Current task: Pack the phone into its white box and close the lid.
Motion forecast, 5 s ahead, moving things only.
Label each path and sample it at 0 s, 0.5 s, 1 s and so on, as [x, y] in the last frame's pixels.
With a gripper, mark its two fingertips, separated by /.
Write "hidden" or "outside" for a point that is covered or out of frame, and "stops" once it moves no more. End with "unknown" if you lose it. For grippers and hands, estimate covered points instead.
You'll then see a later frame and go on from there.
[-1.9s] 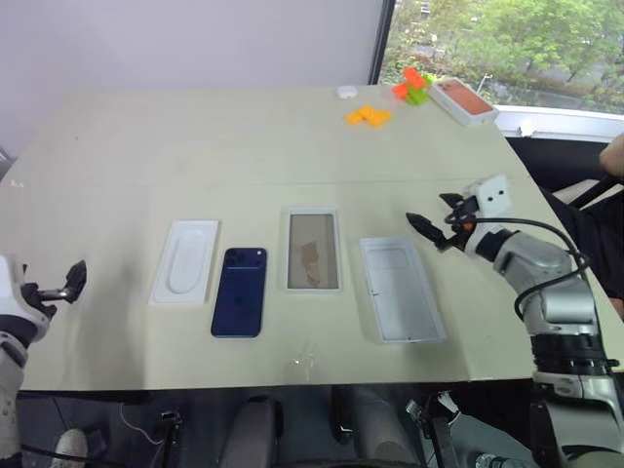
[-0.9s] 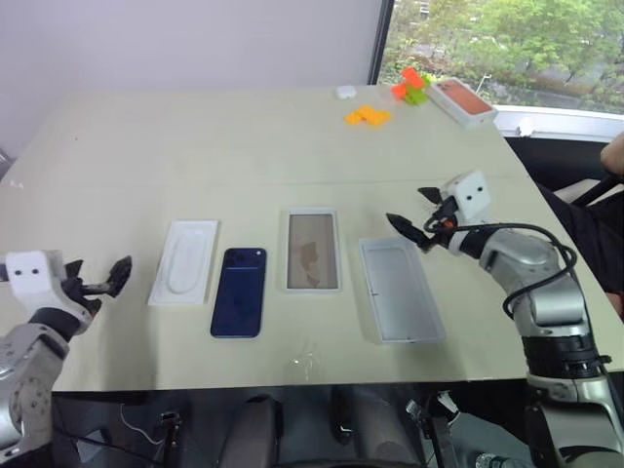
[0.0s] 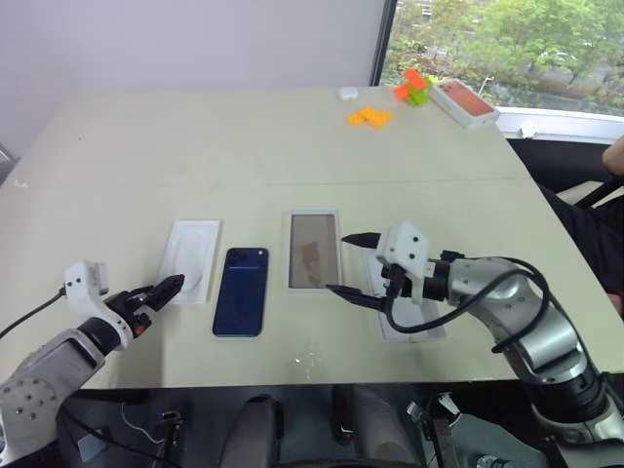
white molded insert tray: [185, 261] [185, 261] [225, 236] [265, 212] [300, 226] [309, 239] [312, 240] [313, 245] stops
left gripper: [184, 275]/[174, 283] [178, 286]/[175, 292] [208, 265]/[205, 271] [238, 245]/[234, 251] [278, 250]/[274, 256] [289, 258]/[286, 263] [293, 257]/[290, 264] [314, 252]/[293, 263] [292, 235]/[279, 247] [256, 235]/[245, 238] [230, 253]/[217, 248]
right gripper: [326, 286]/[341, 239] [320, 292]/[334, 244] [326, 283]/[341, 237] [331, 275]/[348, 230] [349, 262]/[367, 218] [351, 258]/[371, 215] [351, 257]/[370, 214] [351, 256]/[370, 214] [348, 255]/[366, 212] [343, 243]/[353, 220] [320, 242]/[323, 235]

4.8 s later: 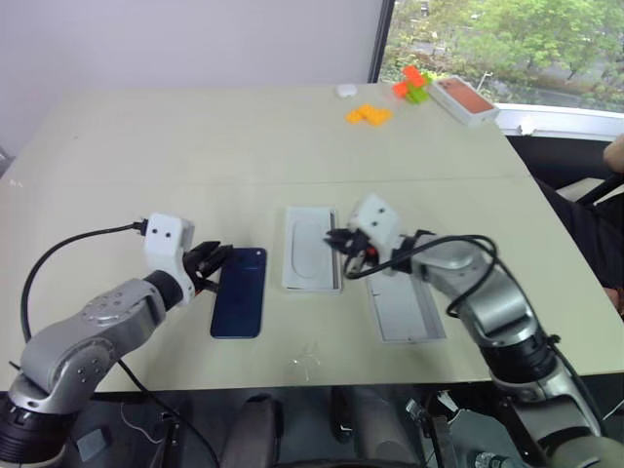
white molded insert tray: [308, 249] [314, 248] [320, 248] stops
left gripper: [233, 246]/[220, 242] [225, 263]/[213, 258] [222, 274]/[211, 266] [220, 270]/[210, 264] [205, 265]/[194, 262] [189, 269]/[180, 271] [198, 279]/[190, 285] [217, 284]/[207, 294] [236, 289]/[221, 300] [243, 289]/[228, 300] [247, 296]/[236, 303]
right gripper: [324, 239]/[327, 232] [315, 247]/[317, 240] [312, 252]/[313, 244] [315, 244]/[318, 237] [306, 251]/[315, 229] [287, 271]/[299, 242] [276, 269]/[279, 263] [271, 278]/[272, 271] [269, 283]/[270, 276] stops

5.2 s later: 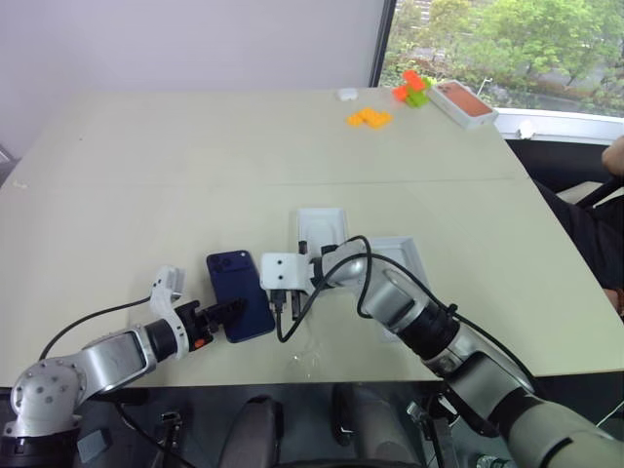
white molded insert tray: [324, 249] [324, 249] [324, 249] [324, 249] [326, 254] [326, 264] [326, 268] stops
dark blue phone: [241, 295] [238, 292] [227, 273] [242, 254] [249, 246] [265, 242] [300, 237] [315, 248] [322, 259] [326, 265] [325, 267]
white box base with brown interior: [324, 250] [324, 250] [324, 250] [324, 250] [326, 256] [326, 266] [326, 270] stops
left gripper: [247, 303]/[240, 307] [235, 298]/[231, 303] [220, 280]/[216, 285] [236, 263]/[232, 268] [243, 255]/[239, 260] [258, 250]/[254, 254] [290, 245]/[286, 250] [306, 254]/[302, 258] [315, 262]/[309, 266] [323, 265]/[313, 270] [333, 259]/[310, 269]
right gripper: [265, 284]/[264, 277] [276, 262]/[277, 256] [299, 235]/[302, 230] [318, 262]/[320, 257] [325, 281]/[327, 276] [333, 284]/[335, 279] [355, 269]/[357, 265] [362, 266]/[364, 262] stops

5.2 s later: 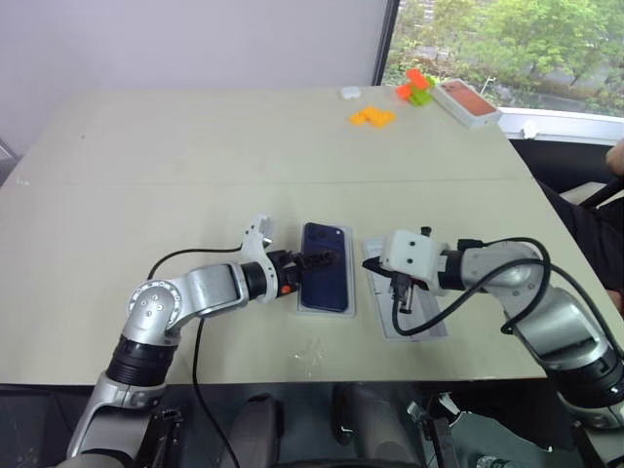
left gripper: [337, 256]/[308, 269] [320, 262]/[301, 269] [278, 257]/[250, 251] [259, 262]/[226, 245] [273, 280]/[243, 256] [289, 296]/[263, 267] [281, 296]/[255, 268] [280, 296]/[253, 268] [282, 297]/[254, 268] [284, 297]/[257, 267] [290, 300]/[263, 270]
right gripper: [362, 265]/[364, 261] [360, 266]/[363, 262] [358, 256]/[361, 252] [361, 249]/[363, 245] [368, 249]/[371, 245] [365, 262]/[368, 258] [347, 283]/[349, 279] [346, 296]/[348, 291] [349, 300]/[351, 295] [345, 300]/[347, 295] [343, 302]/[345, 297]

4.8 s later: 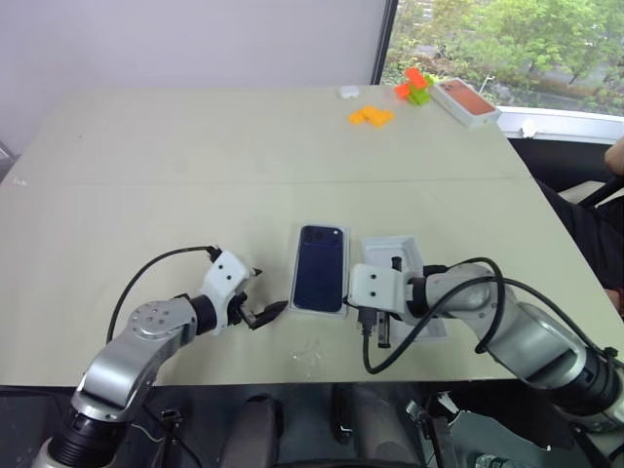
white box lid with blue phone picture: [402, 290] [402, 290] [402, 290] [402, 290] [402, 290] [402, 290] [402, 290] [402, 282] [406, 254] [293, 214] [276, 264]
left gripper: [289, 301]/[262, 271] [291, 299]/[264, 269] [292, 297]/[264, 268] [289, 291]/[261, 263] [293, 291]/[266, 262] [301, 295]/[275, 265] [298, 297]/[274, 266] [297, 315]/[276, 278] [293, 332]/[276, 289] [258, 280]/[236, 247] [253, 267]/[228, 236]
right gripper: [342, 301]/[344, 296] [344, 300]/[346, 295] [345, 290]/[347, 285] [348, 281]/[351, 275] [368, 278]/[372, 267] [367, 279]/[381, 258] [363, 284]/[380, 259] [369, 288]/[378, 269] [377, 267]/[379, 257] [279, 201]/[287, 209] [260, 245]/[272, 253]

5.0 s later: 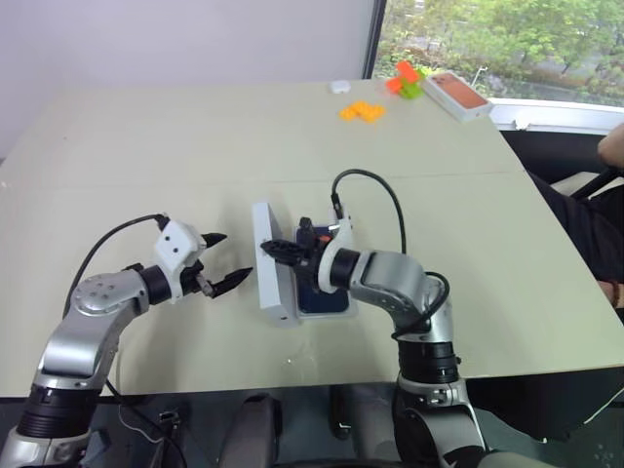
white box lid with blue phone picture: [276, 264] [288, 266] [310, 279] [311, 278] [312, 278] [316, 275] [320, 270] [324, 265] stops
left gripper: [253, 267]/[228, 236] [276, 269]/[252, 236] [299, 276]/[277, 243] [292, 284]/[275, 260] [286, 293]/[273, 276] [286, 290]/[274, 276] [289, 282]/[277, 269] [292, 274]/[279, 262] [294, 273]/[281, 261] [287, 257]/[272, 248] [308, 237]/[293, 224]
right gripper: [260, 245]/[272, 253] [288, 219]/[309, 229] [334, 224]/[361, 220] [338, 240]/[356, 235] [342, 255]/[352, 250] [343, 261]/[351, 255] [347, 260]/[353, 255] [350, 260]/[355, 255] [354, 261]/[358, 256] [376, 253]/[381, 248] [347, 299]/[352, 294]

